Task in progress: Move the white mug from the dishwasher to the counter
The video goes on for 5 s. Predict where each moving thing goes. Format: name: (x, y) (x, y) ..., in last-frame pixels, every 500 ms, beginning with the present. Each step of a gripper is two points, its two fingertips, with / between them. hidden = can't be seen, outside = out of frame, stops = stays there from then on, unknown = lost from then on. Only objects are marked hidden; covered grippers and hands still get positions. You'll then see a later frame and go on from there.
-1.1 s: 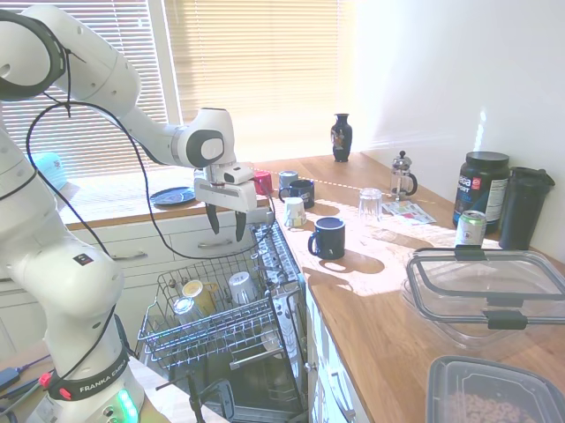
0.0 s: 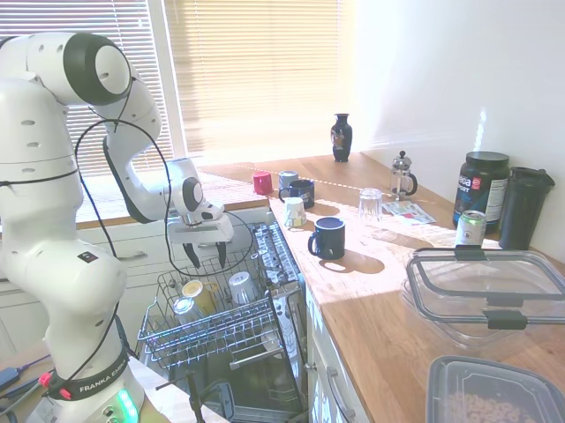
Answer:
white mug: (243, 288) (243, 288) (243, 288) (243, 288) (243, 288) (243, 288) (244, 289) (245, 289) (238, 281) (230, 265) (221, 238)
robot gripper: (199, 268)/(222, 268) (208, 281)/(231, 279) (217, 294)/(240, 290) (226, 301)/(248, 297) (230, 303)/(249, 298) (230, 302)/(247, 298) (232, 303)/(244, 302) (234, 303)/(242, 305) (226, 294)/(234, 296) (216, 277)/(224, 280) (209, 251)/(216, 253)

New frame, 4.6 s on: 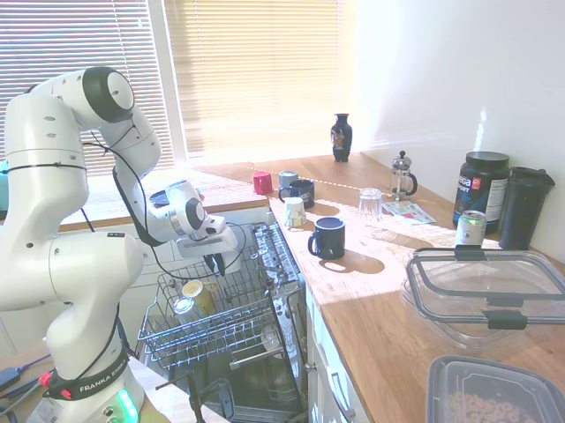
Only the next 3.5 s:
white mug: (228, 261) (220, 232) (212, 204) (204, 175) (207, 182) (211, 187) (215, 188) (220, 189)
robot gripper: (215, 273)/(222, 276) (208, 246)/(215, 247) (201, 218)/(207, 218) (194, 190)/(200, 189) (198, 197)/(204, 196) (202, 200)/(207, 198) (207, 201)/(212, 199) (211, 202)/(216, 200)

